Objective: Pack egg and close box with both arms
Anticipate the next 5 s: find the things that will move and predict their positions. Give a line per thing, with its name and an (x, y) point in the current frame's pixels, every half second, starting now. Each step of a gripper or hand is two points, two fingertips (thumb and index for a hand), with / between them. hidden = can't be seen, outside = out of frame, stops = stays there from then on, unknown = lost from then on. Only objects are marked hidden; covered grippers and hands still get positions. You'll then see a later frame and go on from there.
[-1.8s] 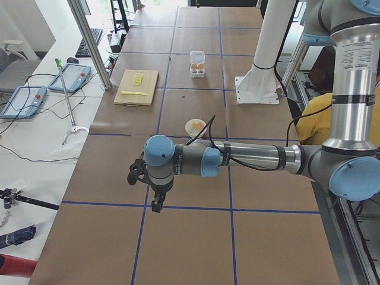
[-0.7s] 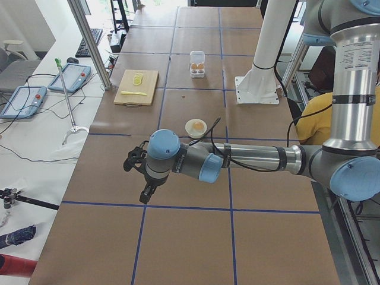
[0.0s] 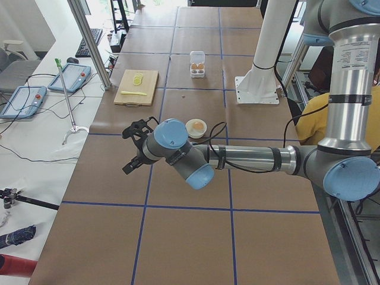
brown egg: (197, 125) (197, 125) (197, 125) (197, 125) (197, 125) (197, 126) (197, 126) (197, 126) (196, 126) (192, 124) (189, 122)
robot's left gripper: (129, 167)/(147, 155) (146, 148)/(162, 136) (162, 135)/(173, 123) (180, 127)/(185, 116) (188, 129)/(191, 119) (192, 132)/(195, 123) (196, 132)/(199, 123) (195, 131)/(198, 122) (194, 132)/(197, 123) (194, 131)/(197, 124) (192, 129)/(195, 123)

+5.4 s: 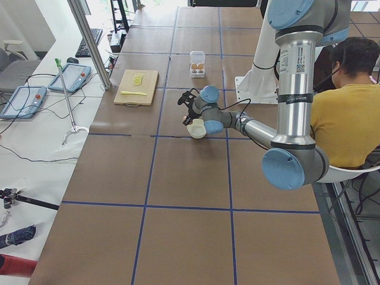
brown egg: (186, 121) (183, 97) (181, 75) (192, 72) (194, 70) (196, 70) (198, 70) stops
robot's left gripper: (184, 124)/(189, 119) (178, 92)/(184, 88) (182, 74)/(188, 70) (191, 70)/(197, 68) (193, 67)/(199, 65) (194, 66)/(200, 64) (195, 66)/(201, 64) (194, 66)/(203, 63) (190, 65)/(201, 61) (177, 75)/(188, 71) (152, 91)/(165, 87)

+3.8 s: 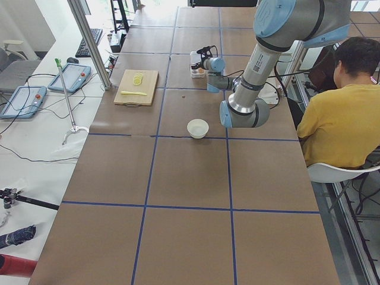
robot's left gripper: (192, 65)/(203, 61) (181, 71)/(193, 66) (162, 86)/(174, 82) (132, 118)/(147, 112) (120, 168)/(135, 157) (137, 218)/(148, 198) (158, 215)/(165, 193) (157, 213)/(164, 191) (153, 211)/(162, 189) stops
robot's right gripper: (193, 9)/(191, 5) (193, 9)/(191, 5) (193, 9)/(191, 5) (194, 9)/(191, 5) (193, 9)/(191, 5) (191, 9)/(190, 5) (191, 15)/(190, 11) (194, 29)/(193, 25) (193, 45)/(193, 45) (193, 57)/(193, 57) (192, 59)/(192, 59)

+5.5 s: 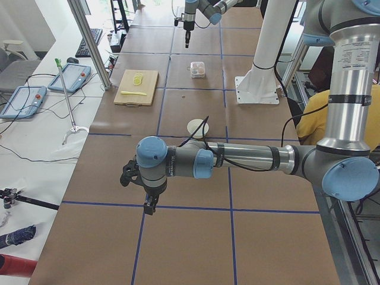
robot's right gripper: (187, 49)/(187, 49) (186, 34)/(186, 33) (188, 17)/(186, 12) (195, 7)/(194, 0) (198, 8)/(198, 3) stops

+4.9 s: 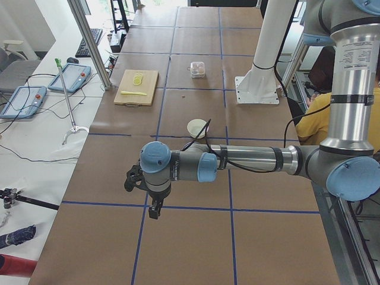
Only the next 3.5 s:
person's hand: (310, 101)/(308, 98) (310, 100)/(308, 97) (310, 100)/(307, 95) (310, 99)/(307, 95) (309, 99)/(306, 95) (308, 98)/(305, 95) (307, 97)/(303, 94) (304, 96)/(300, 93)

